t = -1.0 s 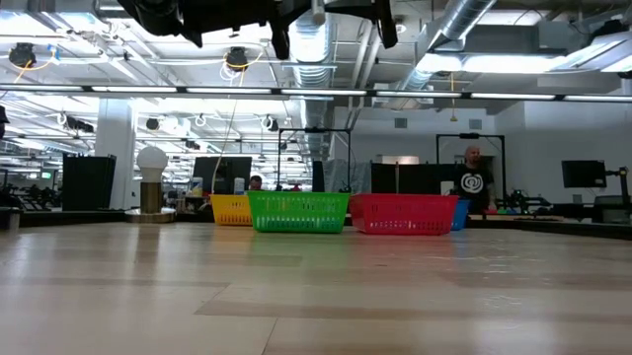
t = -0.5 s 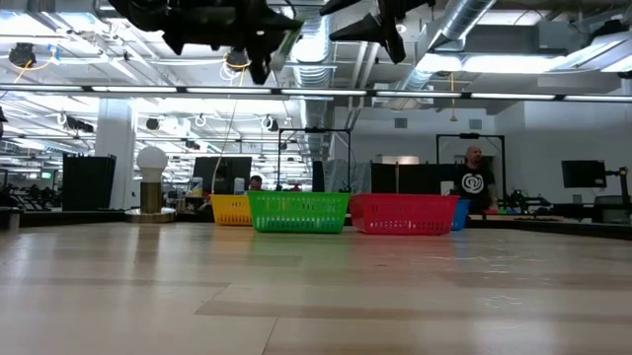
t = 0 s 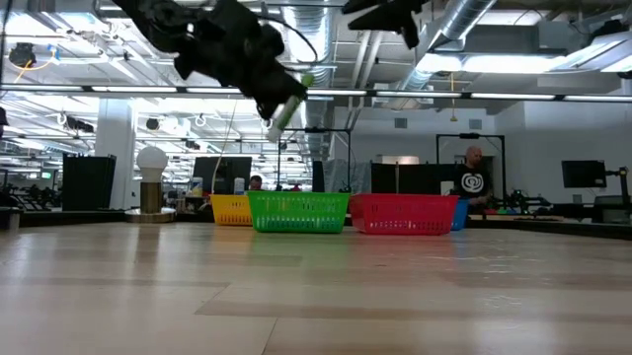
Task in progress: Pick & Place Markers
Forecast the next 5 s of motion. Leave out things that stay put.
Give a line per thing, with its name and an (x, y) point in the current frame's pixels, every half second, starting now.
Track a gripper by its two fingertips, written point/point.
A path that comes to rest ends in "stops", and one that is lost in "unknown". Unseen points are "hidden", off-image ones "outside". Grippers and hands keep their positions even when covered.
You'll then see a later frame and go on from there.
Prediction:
green-capped white marker: (290, 108) (300, 160) (300, 177) hidden hidden hidden hidden hidden hidden hidden hidden
robot's left gripper: (306, 96)/(305, 91) (320, 160)/(320, 157) (314, 174)/(313, 172) (314, 191)/(313, 188) (318, 141)/(318, 136) (262, 34)/(262, 19) (201, 24)/(196, 2) (180, 37)/(168, 12) (185, 80)/(177, 59) (181, 80)/(167, 59) (190, 109)/(181, 90)
robot's right gripper: (340, 12)/(345, 26) (372, 1)/(376, 12) (400, 6)/(402, 18) (403, 4)/(404, 16) (404, 10)/(406, 23) (406, 11)/(406, 25) outside/(447, 15) (489, 9)/(483, 26) (480, 57)/(478, 71) (489, 58)/(486, 72) (486, 74)/(485, 86)

